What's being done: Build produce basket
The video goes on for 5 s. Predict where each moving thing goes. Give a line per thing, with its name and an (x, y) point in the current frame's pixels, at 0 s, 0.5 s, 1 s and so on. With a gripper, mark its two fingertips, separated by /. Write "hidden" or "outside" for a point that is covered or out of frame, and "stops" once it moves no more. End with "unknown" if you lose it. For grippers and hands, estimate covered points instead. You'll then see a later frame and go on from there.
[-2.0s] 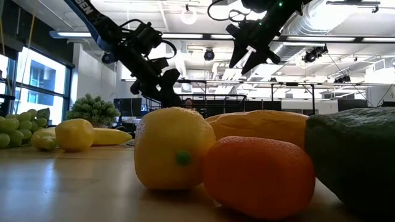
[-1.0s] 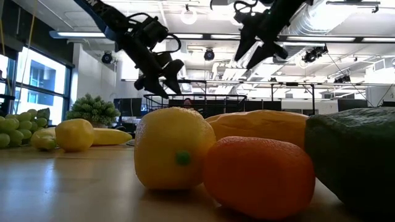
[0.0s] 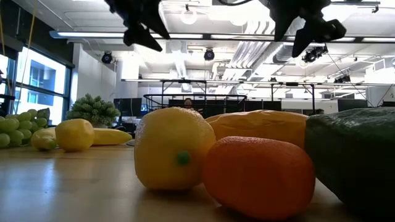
orange-yellow mango: (260, 135) (260, 135) (260, 135) (260, 135) (260, 135) (260, 135) (259, 134) (254, 126) (248, 118) (218, 93) (188, 68)
robot's left gripper: (161, 50)/(168, 39) (156, 39)/(160, 24) (134, 36)/(134, 15) (120, 33)/(124, 7) (120, 36)/(130, 12) (122, 37)/(133, 14) (124, 38)/(135, 17) (125, 38)/(135, 17) (126, 37)/(134, 18) (129, 32)/(135, 14) (128, 26)/(133, 10)
robot's right gripper: (277, 43)/(293, 56) (293, 32)/(312, 50) (282, 11)/(308, 40) outside/(259, 37) (277, 40)/(272, 83) (279, 104)/(275, 127) (294, 150)/(290, 161) (291, 153)/(292, 160) (292, 148)/(296, 157) (239, 100)/(250, 113) (196, 73)/(210, 84)

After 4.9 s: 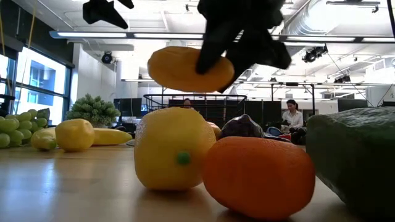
orange-yellow mango: (191, 69) (175, 62) (180, 65) (198, 77) (210, 99) (216, 111) (213, 118) (211, 121) stops
robot's left gripper: (128, 27)/(133, 11) (128, 29)/(134, 14) (128, 36)/(137, 24) (126, 42)/(136, 33) (123, 45)/(135, 37) (122, 47)/(135, 39) (123, 47)/(135, 37) (119, 49)/(131, 39) (110, 49)/(118, 38) (109, 40)/(98, 27) (96, 62)/(73, 53)
robot's right gripper: (202, 76)/(216, 87) (184, 68)/(196, 76) (190, 71)/(197, 74) (208, 83)/(212, 84) (220, 102)/(223, 103) (230, 113)/(232, 115) (229, 113)/(233, 115) (222, 99)/(228, 103) (219, 87)/(226, 92) (214, 82)/(222, 88) (215, 64)/(226, 71)

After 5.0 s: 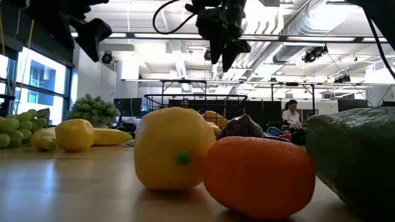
yellow lemon: (75, 135) (75, 135) (75, 135) (75, 135) (76, 135) (92, 121) (132, 97) (178, 71) (196, 59) (200, 71) (202, 91)
robot's left gripper: (96, 62)/(73, 53) (92, 86)/(58, 82) (93, 114)/(55, 114) (98, 130)/(61, 134) (94, 141)/(60, 146) (95, 136)/(75, 139) (145, 101)/(135, 102) (188, 74)/(187, 73) (201, 56)/(206, 53) (201, 74)/(207, 71) (203, 95)/(209, 94)
robot's right gripper: (215, 64)/(226, 71) (220, 58)/(231, 65) (230, 57)/(240, 62) (230, 55)/(240, 61) (233, 55)/(243, 60) (235, 56)/(244, 60) (241, 43)/(250, 45) (251, 34)/(260, 35) (257, 42)/(265, 42) (252, 43)/(261, 43) (252, 47)/(263, 47)

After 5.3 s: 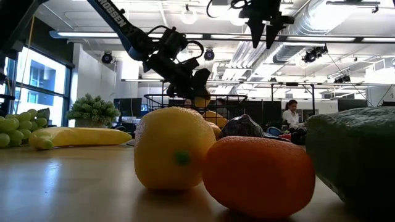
orange-yellow mango: (211, 121) (213, 124) (215, 127) stops
robot's left gripper: (201, 99)/(208, 98) (201, 101)/(210, 99) (202, 90)/(210, 89) (189, 68)/(195, 66) (164, 42)/(170, 39) (161, 41)/(166, 36) (152, 28)/(155, 21) (137, 22)/(140, 14) (133, 24)/(134, 16) (117, 36)/(119, 29) (115, 35)/(117, 27)
robot's right gripper: (256, 48)/(268, 49) (257, 46)/(269, 47) (256, 44)/(266, 45) (254, 39)/(264, 41) (253, 30)/(261, 37) (254, 22)/(257, 32) (253, 21)/(255, 35) (252, 26)/(245, 42) (246, 66)/(239, 75) (238, 100)/(234, 103) (242, 129)/(238, 126)

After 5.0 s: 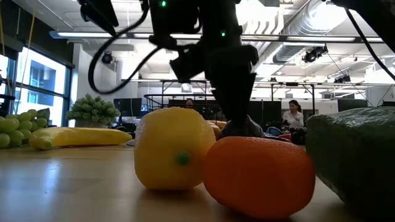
dark purple fig: (241, 134) (246, 134) (247, 133) (249, 121) (245, 104) (217, 75) (206, 68) (202, 79) (198, 90) (193, 99) (189, 107)
robot's left gripper: (115, 35)/(117, 27) (115, 35)/(117, 27) (115, 35)/(117, 27) (115, 35)/(117, 27) (115, 35)/(117, 27) (115, 35)/(117, 28) (123, 32)/(128, 26) (135, 25)/(144, 20) (130, 27)/(140, 24) stops
robot's right gripper: (242, 129)/(238, 126) (247, 142)/(243, 137) (246, 143)/(245, 140) (247, 129)/(247, 128) (239, 97)/(242, 99) (212, 68)/(216, 71) (207, 64)/(210, 66) (210, 74)/(213, 75) (189, 83)/(191, 84) (179, 103)/(182, 105) (179, 109)/(184, 111)

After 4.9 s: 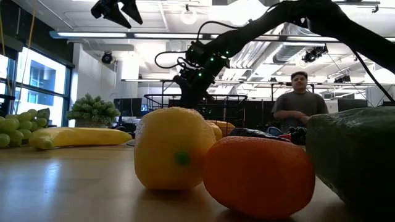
robot's left gripper: (131, 27)/(141, 24) (131, 27)/(141, 24) (126, 34)/(136, 30) (123, 40)/(130, 34) (119, 42)/(122, 36) (115, 50)/(114, 43) (114, 55)/(108, 48) stops
robot's right gripper: (179, 109)/(183, 111) (181, 105)/(188, 109) (188, 95)/(196, 99) (196, 86)/(205, 89) (208, 78)/(216, 80) (233, 74)/(241, 73) (238, 63)/(247, 61) (274, 65)/(282, 64) (354, 46)/(362, 51) outside outside

